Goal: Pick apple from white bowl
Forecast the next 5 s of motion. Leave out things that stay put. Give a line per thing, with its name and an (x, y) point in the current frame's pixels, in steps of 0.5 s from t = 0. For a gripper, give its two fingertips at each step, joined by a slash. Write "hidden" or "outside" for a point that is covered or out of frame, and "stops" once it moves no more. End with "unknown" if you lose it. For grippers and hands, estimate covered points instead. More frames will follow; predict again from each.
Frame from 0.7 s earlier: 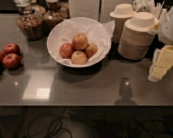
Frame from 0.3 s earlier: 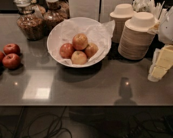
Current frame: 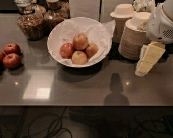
robot gripper with yellow fingers: (139, 74)/(138, 28) (126, 68)/(126, 25) (112, 63)/(114, 24) (98, 59)/(102, 24) (87, 57)/(92, 24) (82, 57)/(88, 25) (77, 58)/(84, 27) (75, 53)/(80, 32) (75, 49)/(79, 34) (75, 48)/(79, 34) (75, 47)/(79, 34)

